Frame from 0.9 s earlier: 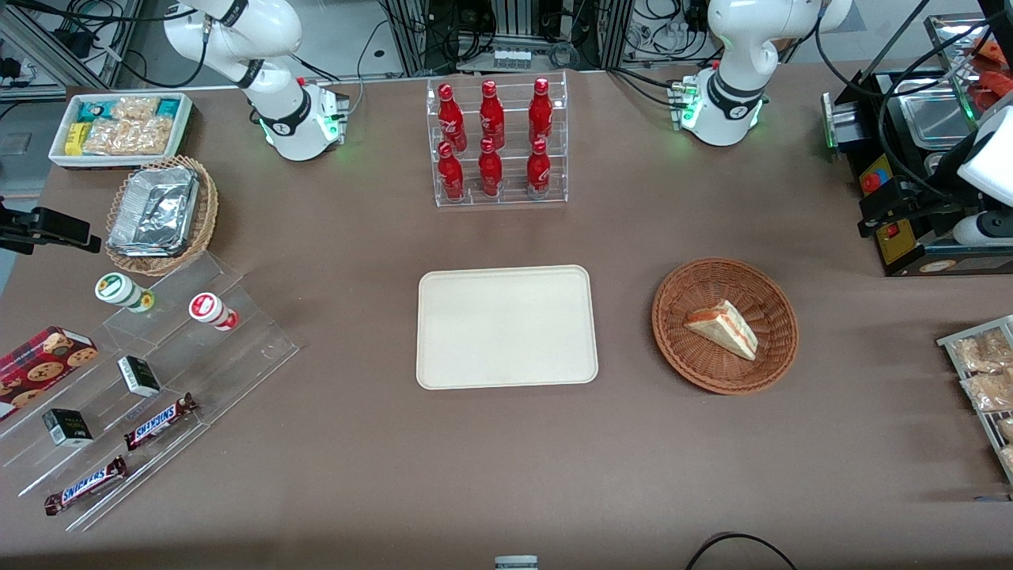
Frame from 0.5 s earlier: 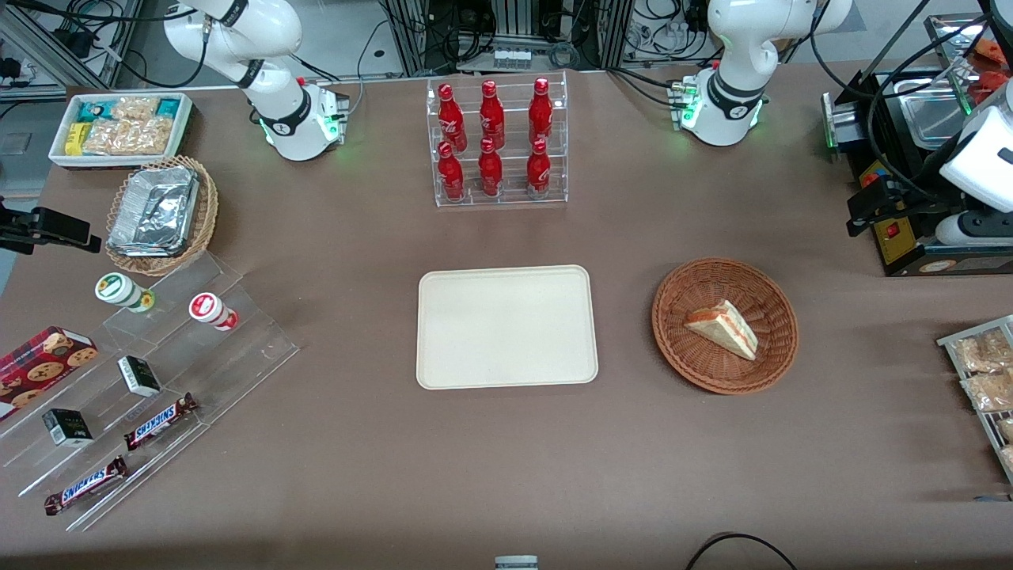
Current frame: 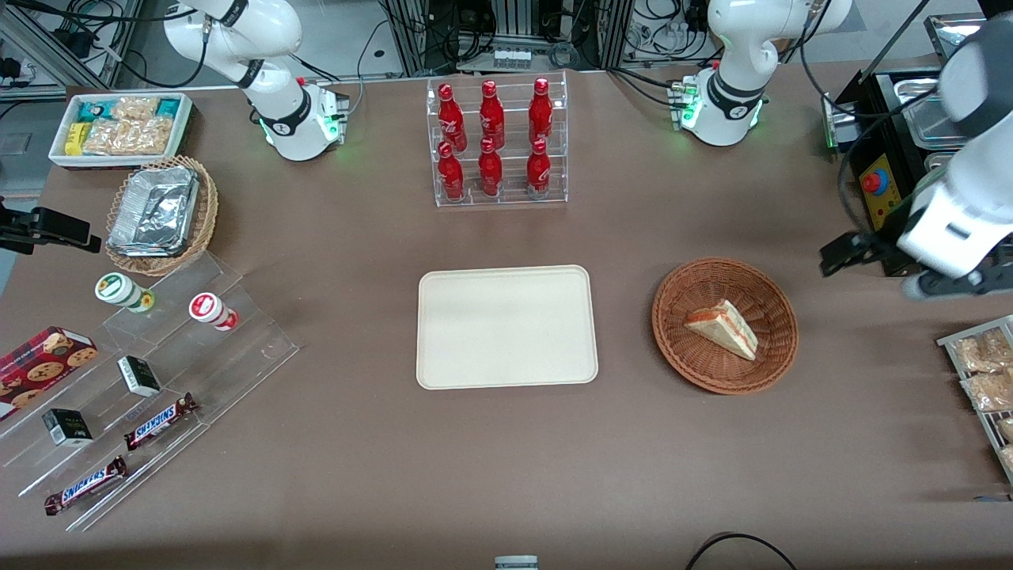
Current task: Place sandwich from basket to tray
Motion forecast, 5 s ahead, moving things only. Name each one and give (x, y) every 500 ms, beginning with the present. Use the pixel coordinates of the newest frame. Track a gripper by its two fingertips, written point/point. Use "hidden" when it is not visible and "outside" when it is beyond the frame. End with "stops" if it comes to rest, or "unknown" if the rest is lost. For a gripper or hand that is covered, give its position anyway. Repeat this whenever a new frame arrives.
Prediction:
triangular sandwich: (723, 328) (723, 328) (723, 328) (723, 328) (723, 328) (718, 327) (687, 322) (641, 319) (566, 321) (527, 318) (508, 321)
gripper: (825, 272)/(884, 265) (749, 314)/(784, 284) (730, 312)/(753, 278) (716, 330)/(737, 298) (715, 336)/(731, 311) (719, 327)/(725, 317) (722, 302)/(727, 297) (616, 297)/(622, 294) (552, 293)/(560, 292) (521, 292)/(528, 292) (503, 300)/(510, 301)

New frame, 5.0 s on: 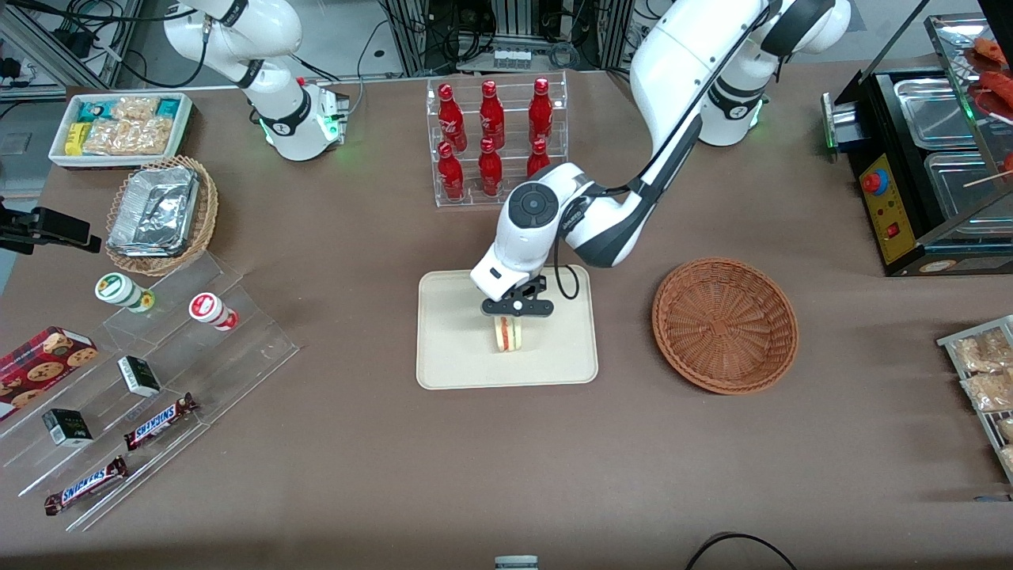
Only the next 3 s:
gripper: (503, 300)/(509, 300) (502, 301)/(516, 302) (484, 303)/(527, 305) (529, 307)/(579, 302) (649, 307)/(705, 294) (755, 275)/(818, 268) (832, 241)/(900, 240)

